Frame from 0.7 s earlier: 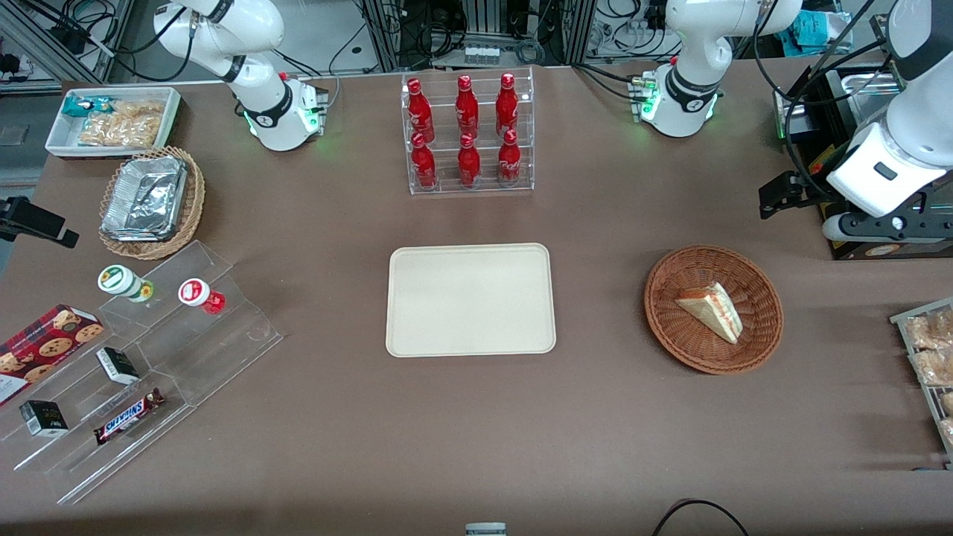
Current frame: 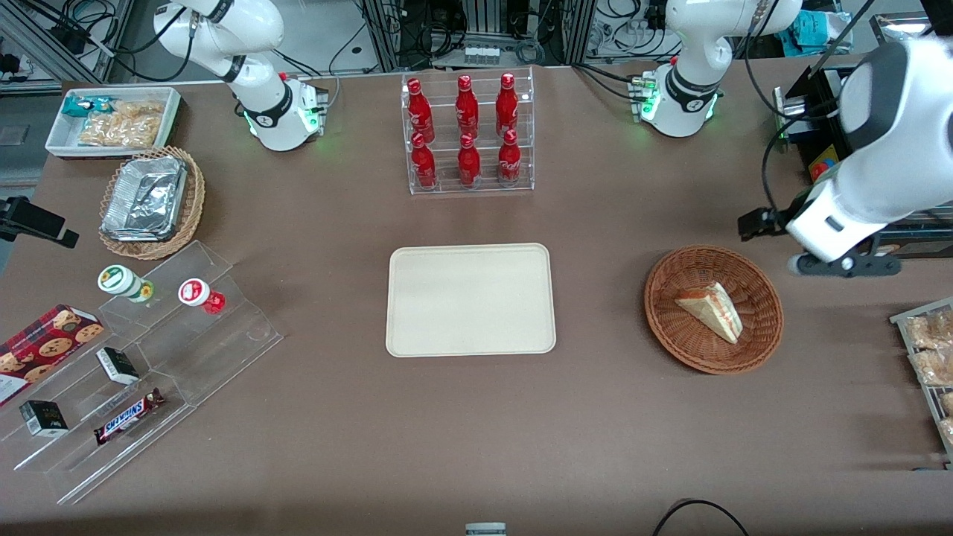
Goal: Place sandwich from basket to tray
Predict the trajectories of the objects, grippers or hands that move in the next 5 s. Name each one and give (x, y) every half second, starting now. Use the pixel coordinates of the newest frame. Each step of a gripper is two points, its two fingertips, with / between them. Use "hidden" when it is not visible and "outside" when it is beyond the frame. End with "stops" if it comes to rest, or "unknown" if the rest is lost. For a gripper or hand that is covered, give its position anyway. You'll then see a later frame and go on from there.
wedge sandwich: (713, 310) (713, 310) (713, 310) (702, 308) (684, 306) (666, 303) (607, 307) (524, 314) (488, 312) (473, 308) (472, 307)
gripper: (743, 238)/(798, 238) (704, 278)/(748, 272) (705, 301)/(732, 274) (702, 312)/(719, 280) (704, 308)/(709, 297) (684, 286)/(688, 282) (604, 284)/(610, 283) (523, 289)/(530, 288) (479, 287)/(485, 286) (464, 285)/(477, 282) (461, 278)/(501, 269)

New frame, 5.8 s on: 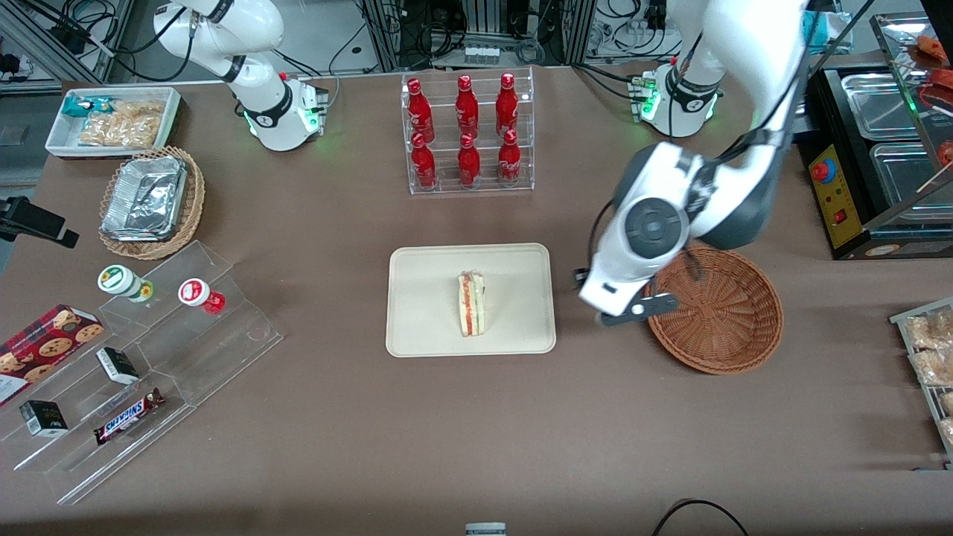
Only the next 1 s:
gripper: (584, 284)/(628, 272) (675, 242)/(725, 236) (752, 208)/(808, 210)

